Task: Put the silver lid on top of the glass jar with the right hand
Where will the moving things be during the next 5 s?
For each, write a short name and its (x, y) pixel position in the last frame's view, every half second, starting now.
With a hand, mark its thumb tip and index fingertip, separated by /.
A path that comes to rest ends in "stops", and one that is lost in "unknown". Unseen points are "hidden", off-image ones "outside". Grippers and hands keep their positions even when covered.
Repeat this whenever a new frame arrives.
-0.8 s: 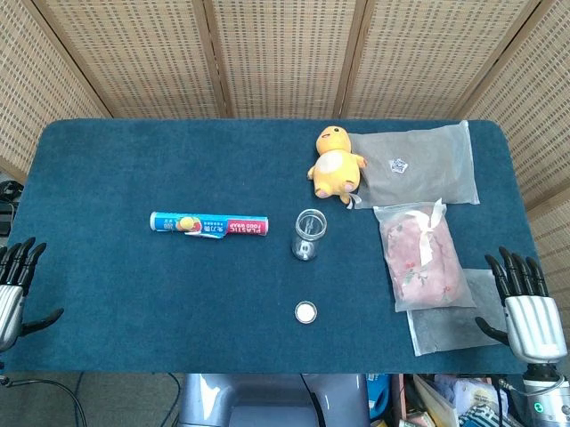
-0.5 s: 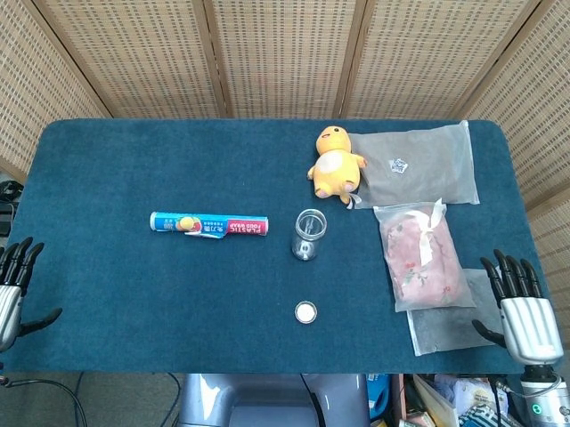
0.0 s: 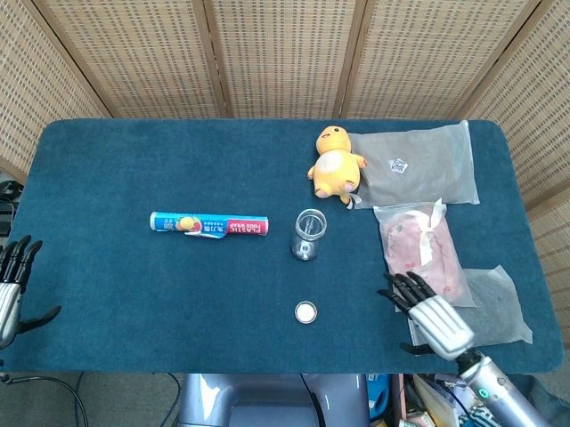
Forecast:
silver lid: (305, 312) (305, 312) (305, 312) (305, 312) (305, 312) (305, 312) (305, 312) (323, 315) (351, 313) (342, 262) (330, 220)
right robot hand: (401, 345)/(379, 292) (350, 336)/(329, 301) (329, 328)/(311, 299) (317, 324)/(303, 301) (312, 322)/(302, 303) (310, 320)/(302, 303) (310, 320)/(302, 303) (328, 322)/(320, 306) (356, 318)/(350, 305) (347, 268)/(343, 254) (333, 227)/(330, 213)

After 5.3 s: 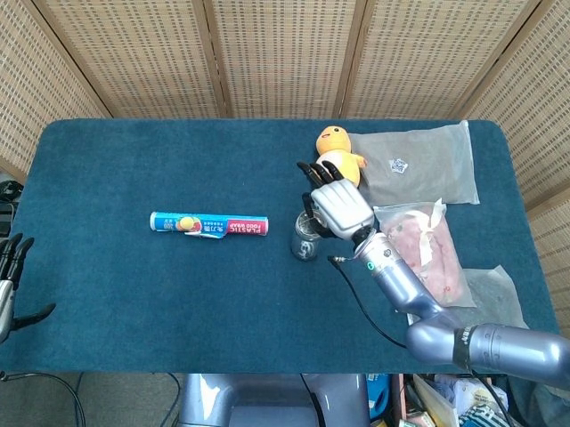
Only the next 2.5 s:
right robot hand: (315, 227)/(309, 213) (317, 226)/(313, 213) (318, 225)/(313, 213) (320, 228)/(302, 187) (335, 236)/(313, 172) (356, 240)/(337, 173)

